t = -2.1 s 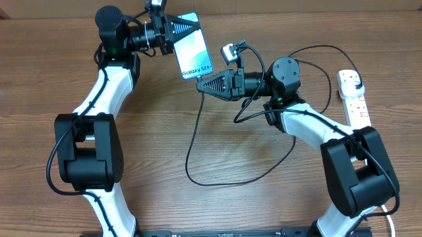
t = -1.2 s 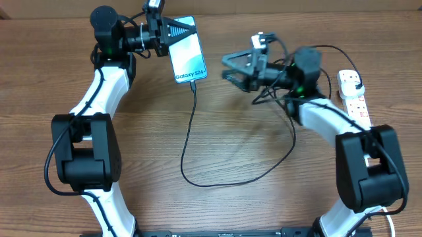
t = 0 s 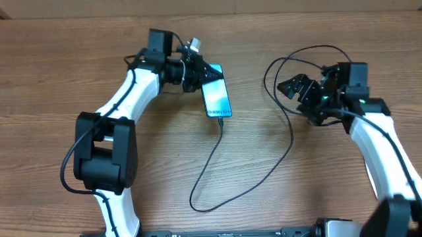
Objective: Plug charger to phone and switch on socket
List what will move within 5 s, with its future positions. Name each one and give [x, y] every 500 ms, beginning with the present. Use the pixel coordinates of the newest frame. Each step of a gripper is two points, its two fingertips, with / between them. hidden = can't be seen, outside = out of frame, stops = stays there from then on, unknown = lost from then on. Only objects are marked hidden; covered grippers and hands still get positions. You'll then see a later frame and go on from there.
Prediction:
Galaxy smartphone: [216, 91] [214, 112] [216, 120] [217, 127] stops
robot's left gripper: [221, 76]/[221, 75] [218, 98]/[218, 98] [219, 108]/[220, 108] [221, 114]/[221, 114] [221, 114]/[221, 114] [220, 113]/[221, 112] [218, 113]/[225, 110] [217, 113]/[224, 111] [216, 114]/[222, 112] stops
robot's right gripper: [280, 87]/[298, 106] [286, 90]/[307, 108] stops

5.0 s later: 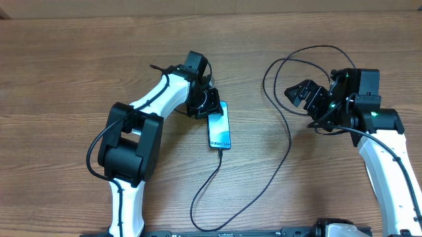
robot's left gripper: [212, 115]/[222, 113] [210, 116]/[219, 114] [208, 117]/[219, 114] [207, 116]/[219, 113] [196, 120]/[213, 117] [184, 103]/[203, 102] [166, 97]/[200, 95] stops
robot's right gripper: [287, 93]/[309, 110] [287, 93]/[309, 110] [287, 93]/[309, 110] [287, 93]/[309, 110] [287, 93]/[309, 110] [287, 93]/[309, 110] [287, 93]/[309, 110] [288, 92]/[309, 109] [318, 86]/[341, 106] [351, 78]/[371, 99] [357, 81]/[376, 102]

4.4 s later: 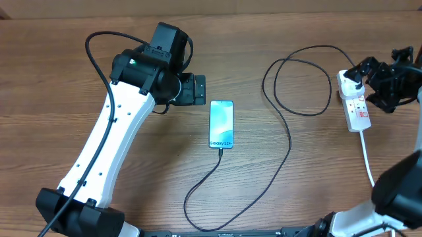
robot's right gripper: [347, 75]/[368, 97] [359, 81]/[378, 101] [353, 80]/[372, 98] [344, 79]/[365, 95] [343, 82]/[365, 97] [343, 83]/[364, 98] [343, 82]/[365, 97] [343, 82]/[364, 97] [344, 78]/[365, 93] [341, 78]/[362, 92] [340, 81]/[362, 95]

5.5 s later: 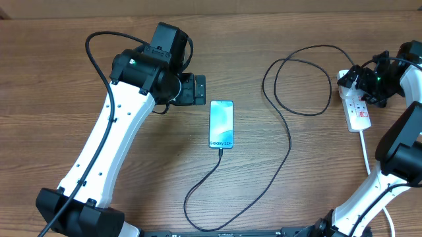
robot's right gripper: [340, 83]/[362, 97] [340, 83]/[362, 97] [339, 83]/[362, 97] [339, 83]/[361, 97] [338, 84]/[360, 97] [336, 84]/[357, 98] [337, 84]/[358, 100] [355, 76]/[381, 96] [367, 68]/[398, 93] [370, 70]/[400, 96] [370, 70]/[400, 96]

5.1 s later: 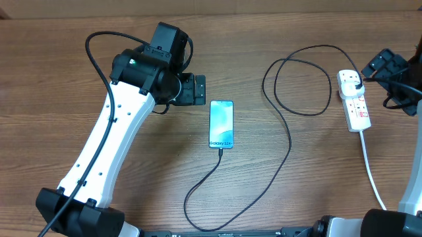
robot's left gripper: [165, 97]/[200, 96] [165, 93]/[201, 91] [165, 91]/[200, 89] [163, 69]/[199, 68] [156, 55]/[196, 63] [152, 58]/[191, 66] [143, 68]/[182, 78] [138, 86]/[177, 99] [125, 93]/[165, 105] [121, 112]/[161, 123] [121, 125]/[160, 136]

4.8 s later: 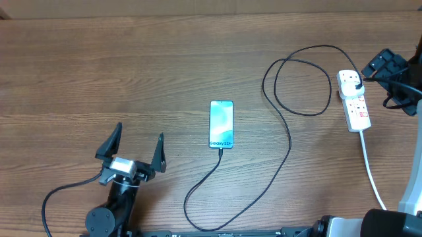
robot's left gripper: [123, 123]/[161, 134] [124, 128]/[161, 137] [128, 136]/[162, 142] [127, 136]/[162, 142] [123, 136]/[158, 142] [123, 136]/[158, 142] [123, 136]/[158, 142] [123, 136]/[158, 142] [123, 136]/[158, 142] [118, 137]/[154, 140] [118, 137]/[154, 140]

